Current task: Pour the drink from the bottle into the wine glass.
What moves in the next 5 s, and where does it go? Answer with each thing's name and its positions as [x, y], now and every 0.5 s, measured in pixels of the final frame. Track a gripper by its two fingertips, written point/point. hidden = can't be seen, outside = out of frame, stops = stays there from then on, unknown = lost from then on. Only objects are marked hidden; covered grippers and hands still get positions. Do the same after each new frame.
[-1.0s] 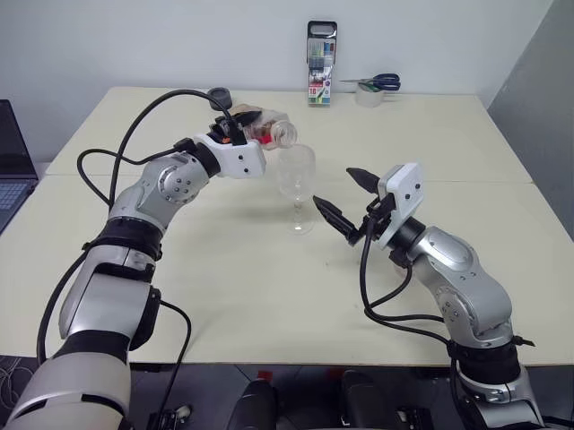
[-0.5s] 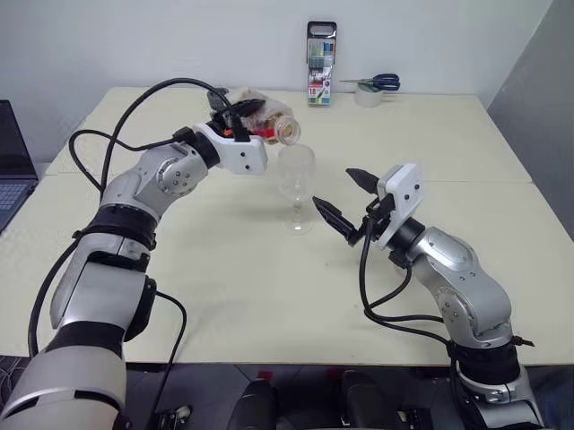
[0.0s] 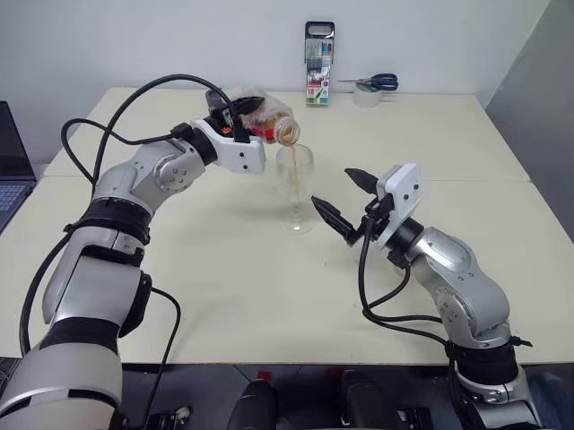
clear plastic drink bottle with red label: [256, 113] [253, 108] [251, 104] [250, 100] [248, 99] [248, 98] [248, 96] [248, 97] [251, 107] [215, 136] [188, 168]
left gripper: [265, 98]/[251, 129] [261, 93]/[248, 125] [260, 89]/[246, 120] [259, 86]/[245, 117] [258, 85]/[244, 116] [257, 84]/[243, 116] [257, 82]/[243, 113] [259, 82]/[245, 114] [257, 90]/[244, 121] [227, 130]/[200, 139] [201, 167]/[167, 169]
right gripper: [311, 196]/[344, 169] [310, 196]/[343, 169] [307, 204]/[339, 177] [304, 210]/[335, 182] [300, 213]/[331, 185] [299, 214]/[330, 186] [297, 216]/[328, 187] [296, 216]/[327, 188] [296, 215]/[327, 187] [287, 224]/[315, 191] [274, 238]/[297, 198]

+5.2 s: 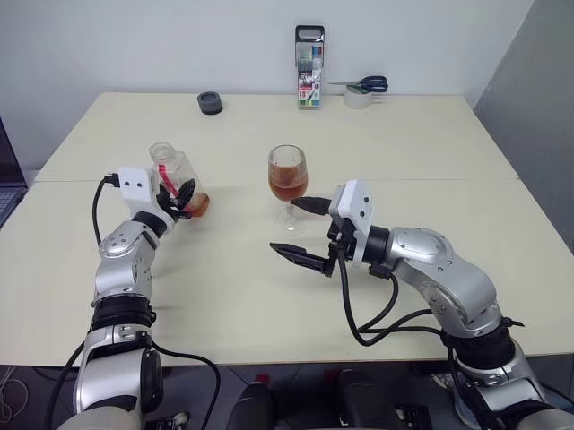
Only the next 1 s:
left gripper: [194, 178]/[161, 183] [205, 183]/[155, 181] [207, 196]/[153, 194]
right gripper: [269, 244]/[290, 202] [267, 245]/[288, 202] [282, 247]/[306, 214]

